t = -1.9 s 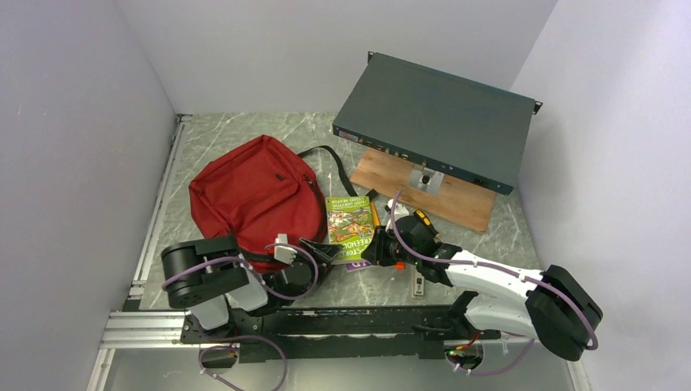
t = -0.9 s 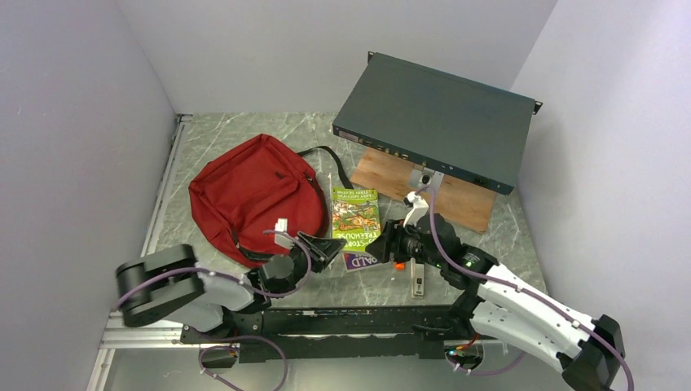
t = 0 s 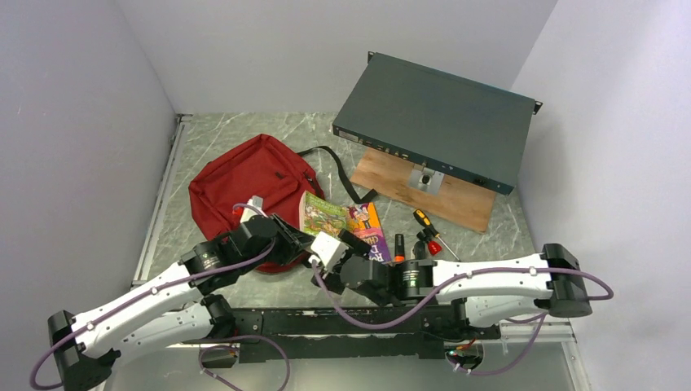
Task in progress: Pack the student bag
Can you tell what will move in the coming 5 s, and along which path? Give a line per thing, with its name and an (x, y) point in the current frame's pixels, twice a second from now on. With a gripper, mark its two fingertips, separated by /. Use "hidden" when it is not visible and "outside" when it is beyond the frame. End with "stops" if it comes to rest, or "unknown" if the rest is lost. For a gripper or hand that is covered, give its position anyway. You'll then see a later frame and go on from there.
green paperback book: (323, 221) (319, 225) (337, 227) (357, 232) (371, 239) (371, 241) (362, 244) (350, 250) (343, 246) (328, 237) (306, 222)
robot's left gripper: (310, 243)/(314, 238) (305, 246)/(309, 241) (263, 234)/(284, 223) (270, 221)/(300, 238) (285, 227)/(309, 246) (296, 230)/(311, 242) (296, 225)/(296, 225) (298, 229)/(298, 229) (303, 233)/(305, 234) (287, 206)/(287, 206) (278, 190)/(278, 190)
robot's right gripper: (324, 267)/(340, 240) (315, 252)/(323, 240) (329, 244)/(335, 238) (363, 240)/(370, 237) (376, 242)/(382, 240) (373, 246)/(379, 244) (364, 246)/(371, 245) (352, 251)/(359, 250) (347, 248)/(354, 248) (342, 242)/(347, 245) (313, 215)/(317, 220)

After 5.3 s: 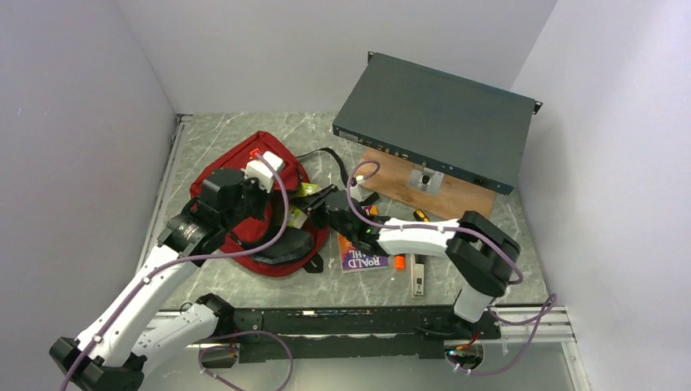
green paperback book: (292, 210) (277, 210) (270, 215) hidden hidden hidden hidden hidden hidden hidden hidden
robot's left gripper: (272, 191)/(272, 191) (260, 186)/(260, 186) (264, 188)/(264, 188) (262, 186)/(262, 186) (260, 185)/(260, 185) (262, 186)/(262, 186) (279, 203)/(279, 203) (301, 247)/(321, 255) (322, 263)/(344, 264) (335, 260)/(352, 258) (343, 257)/(348, 257)
robot's right gripper: (294, 200)/(297, 205) (281, 195)/(288, 204) (271, 218)/(286, 228) (258, 211)/(265, 215) (265, 220)/(271, 224) (265, 224)/(279, 227) (323, 246)/(347, 238) (363, 256)/(384, 251) (373, 256)/(387, 255) (374, 254)/(385, 254) (370, 253)/(379, 252)

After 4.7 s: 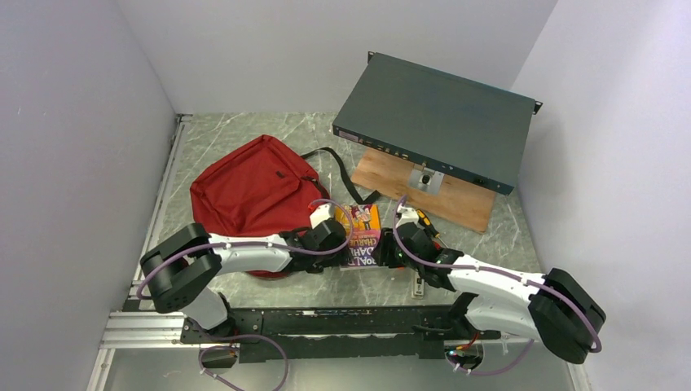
orange and purple Roald Dahl book: (360, 237) (365, 235) (362, 236) (353, 241) (351, 244) (349, 242) (345, 236) (339, 228) (333, 223) (325, 221) (320, 223)
robot's left gripper: (339, 258)/(351, 256) (348, 254)/(348, 254) (346, 247)/(346, 247) (338, 250)/(338, 250) (335, 253)/(335, 253) (332, 256)/(332, 256) (318, 264)/(338, 263) (303, 245)/(321, 245) (305, 234)/(318, 236) (314, 234)/(321, 236) (310, 234)/(314, 237)
robot's right gripper: (372, 254)/(382, 253) (368, 255)/(380, 254) (367, 255)/(391, 254) (362, 258)/(380, 269) (357, 252)/(370, 266) (366, 254)/(366, 254) (367, 242)/(367, 242) (365, 239)/(366, 239) (357, 232)/(358, 232) (355, 231)/(355, 231) (351, 232)/(351, 232)

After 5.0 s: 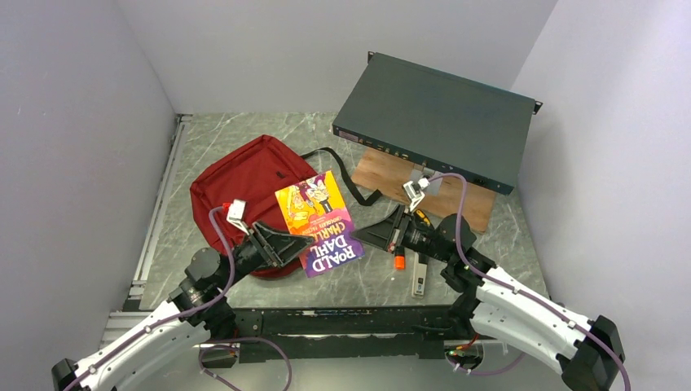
orange and purple Roald Dahl book: (320, 224) (317, 223) (314, 224) (305, 210) (304, 204) (320, 208) (353, 221) (371, 226) (371, 232) (355, 245) (325, 252)
robot's left gripper: (310, 234)/(313, 237) (315, 234)/(311, 236) (309, 234)/(309, 235) (304, 223)/(303, 223) (299, 216)/(298, 216) (292, 233)/(299, 227) (270, 240)/(300, 243) (282, 241)/(309, 255) (291, 236)/(302, 242) (294, 227)/(294, 227) (282, 207)/(282, 207)
robot's right gripper: (351, 233)/(351, 233) (350, 230)/(349, 230) (347, 231)/(347, 231) (332, 235)/(333, 236) (315, 226)/(316, 229) (332, 224)/(334, 225) (366, 242)/(368, 241) (382, 247)/(384, 247) (381, 254)/(384, 254) (368, 261)/(370, 261) (340, 272)/(342, 273)

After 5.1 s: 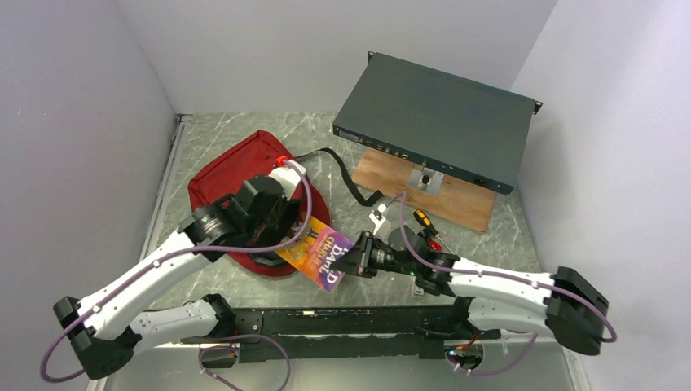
robot's left gripper: (276, 202)/(276, 202) (267, 199)/(267, 199) (262, 199)/(262, 199) (262, 198)/(262, 198) (262, 199)/(262, 199) (262, 199)/(262, 199) (267, 212)/(267, 212) (266, 226)/(266, 226) (263, 228)/(263, 228) (265, 234)/(265, 234) (274, 255)/(274, 255)
robot's right gripper: (331, 265)/(333, 266) (278, 224)/(279, 226) (264, 209)/(266, 210) (264, 208)/(278, 212) (275, 215)/(277, 215) (280, 222)/(291, 222) (312, 241)/(328, 234) (296, 244)/(315, 232) (307, 231)/(308, 230) (316, 239)/(317, 239) (324, 252)/(324, 252)

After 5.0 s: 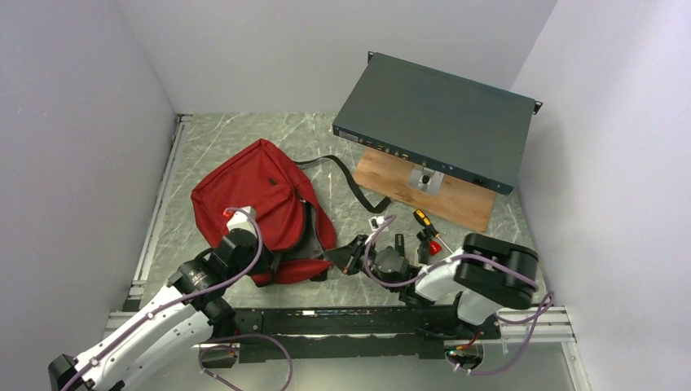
robot's left gripper: (274, 256)/(274, 256) (279, 257)/(279, 257) (283, 256)/(283, 256) (294, 237)/(294, 237) (280, 228)/(305, 232) (209, 228)/(242, 227) (186, 246)/(218, 243) (192, 249)/(223, 248) (194, 250)/(224, 249) (207, 247)/(237, 247) (212, 230)/(247, 224)
robot's right gripper: (325, 252)/(325, 252) (319, 246)/(333, 240) (310, 216)/(324, 210) (332, 208)/(333, 208) (334, 218)/(345, 213) (294, 248)/(308, 236) (239, 260)/(247, 251) (233, 259)/(239, 252) (235, 257)/(238, 253) (237, 259)/(237, 259) (242, 267)/(242, 267)

